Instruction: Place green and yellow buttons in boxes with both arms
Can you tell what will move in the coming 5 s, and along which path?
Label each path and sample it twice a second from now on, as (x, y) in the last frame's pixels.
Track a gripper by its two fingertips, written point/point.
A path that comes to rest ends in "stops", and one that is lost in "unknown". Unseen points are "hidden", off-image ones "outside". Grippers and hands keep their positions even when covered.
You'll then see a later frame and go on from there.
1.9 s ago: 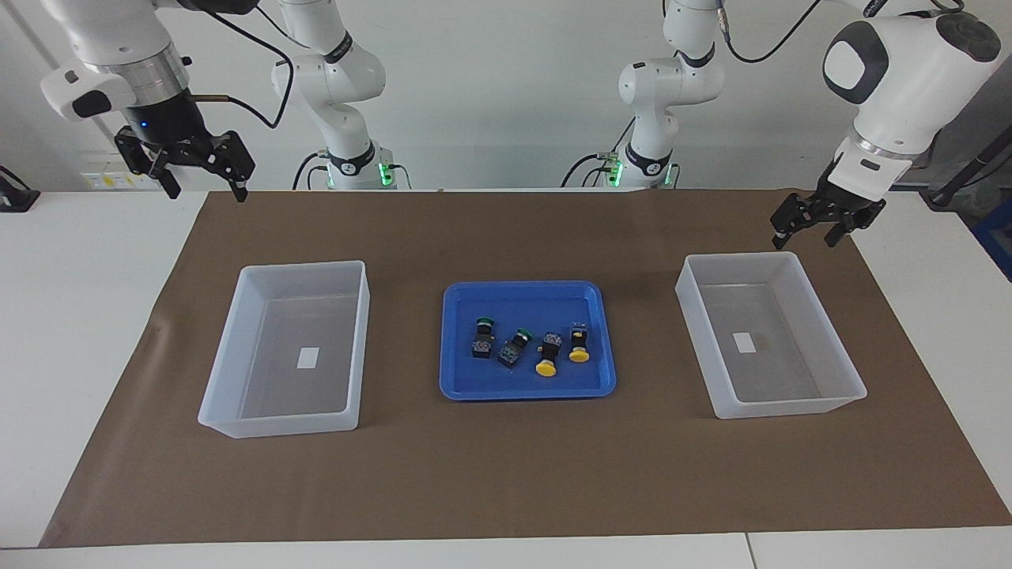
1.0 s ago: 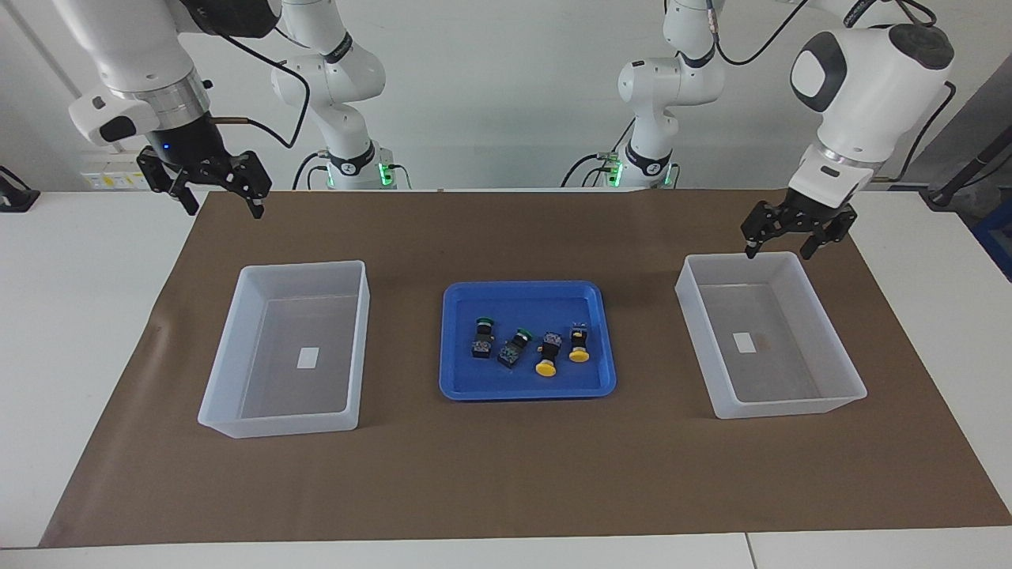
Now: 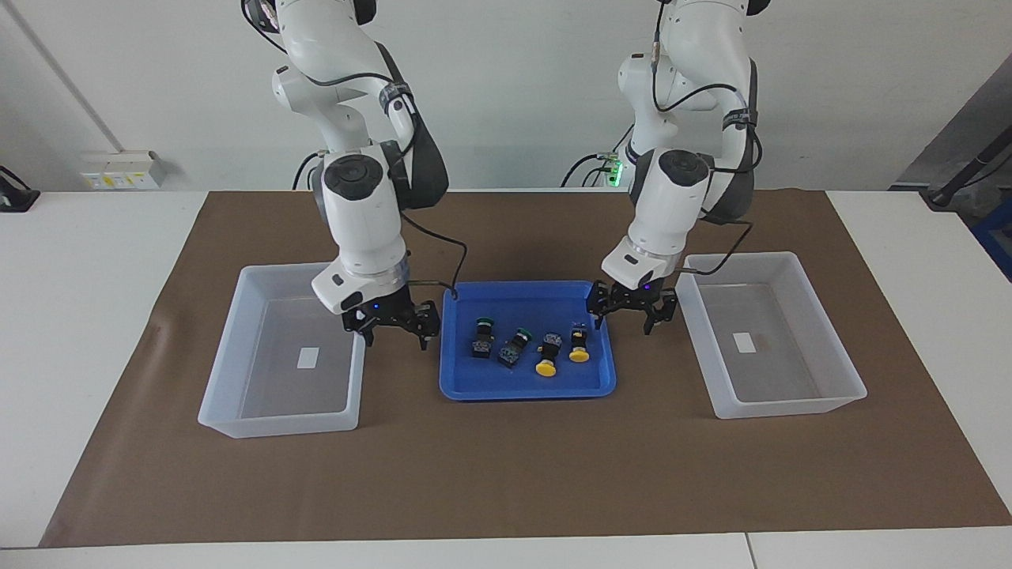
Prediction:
green push button: (482, 338) (482, 338) (482, 338) (482, 338) (482, 338) (484, 334) (365, 346) (291, 362) (290, 376) stops
yellow push button: (579, 343) (579, 343) (579, 343) (585, 340) (673, 344) (756, 359) (762, 379) (765, 390) (760, 388) stops
robot's left gripper: (600, 327)/(645, 332) (568, 346)/(604, 349) (565, 342)/(589, 344) (576, 337)/(590, 337) (658, 338)/(674, 337) (743, 355)/(760, 354) (757, 369)/(774, 370) (752, 388)/(768, 388) (761, 365)/(795, 366) (729, 343)/(779, 346) (614, 329)/(661, 338)
robot's right gripper: (372, 343)/(422, 346) (432, 339)/(477, 341) (449, 337)/(492, 337) (455, 332)/(495, 331) (458, 333)/(491, 332) (476, 329)/(491, 328) (384, 323)/(401, 323) (276, 352)/(293, 349) (275, 370)/(295, 367) (275, 353)/(325, 345) (377, 327)/(423, 329)

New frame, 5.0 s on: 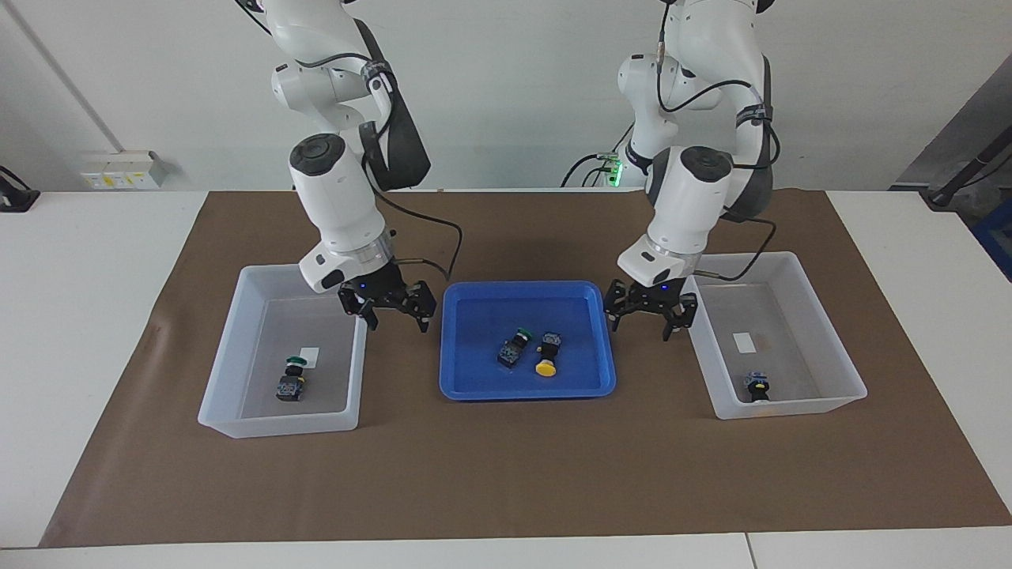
green push button: (514, 348) (514, 348) (514, 348) (514, 348) (514, 348) (515, 349) (492, 336) (390, 333) (323, 337) (321, 334) (329, 341)
yellow push button: (547, 356) (547, 356) (547, 356) (590, 356) (679, 360) (778, 364) (807, 377) (791, 384) stops
robot's left gripper: (618, 329)/(665, 338) (542, 330)/(584, 343) (542, 345)/(568, 353) (569, 350)/(588, 354) (662, 343)/(683, 346) (769, 351)/(792, 351) (798, 366)/(819, 365) (781, 383)/(801, 383) (773, 381)/(822, 381) (779, 327)/(830, 328) (747, 264)/(799, 266)
robot's right gripper: (375, 327)/(421, 329) (391, 330)/(437, 333) (408, 332)/(454, 334) (438, 337)/(483, 338) (484, 343)/(527, 342) (498, 354)/(533, 354) (498, 346)/(518, 347) (370, 331)/(393, 327) (297, 344)/(319, 338) (303, 337)/(329, 330) (276, 329)/(326, 322)

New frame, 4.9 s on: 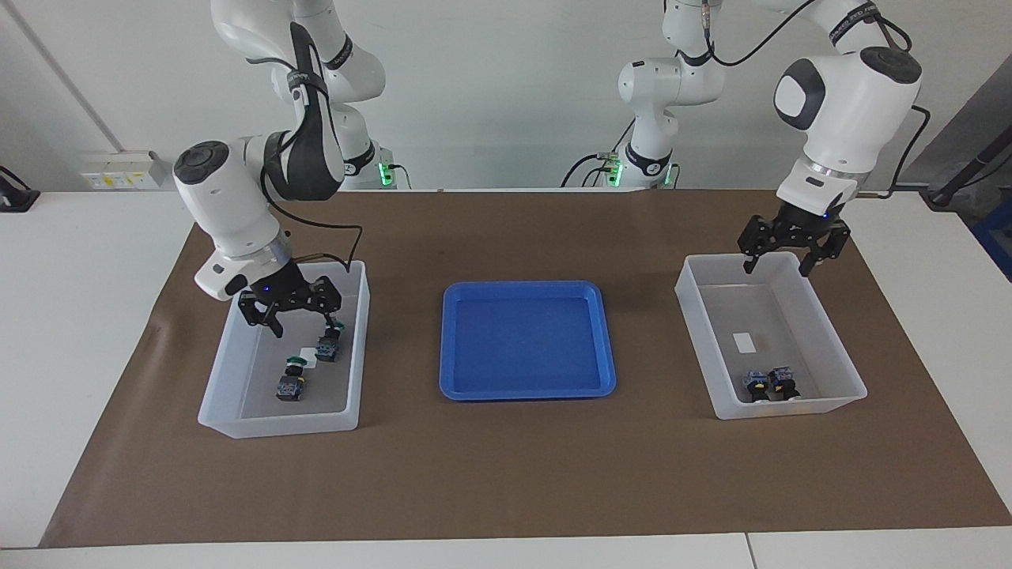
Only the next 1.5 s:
robot's left gripper: (753, 271)/(804, 274) (757, 235)/(810, 237) (779, 226)/(833, 226) (765, 216)/(817, 216)
robot's right gripper: (282, 334)/(331, 325) (241, 278)/(296, 278) (177, 211)/(233, 217) (172, 199)/(227, 206)

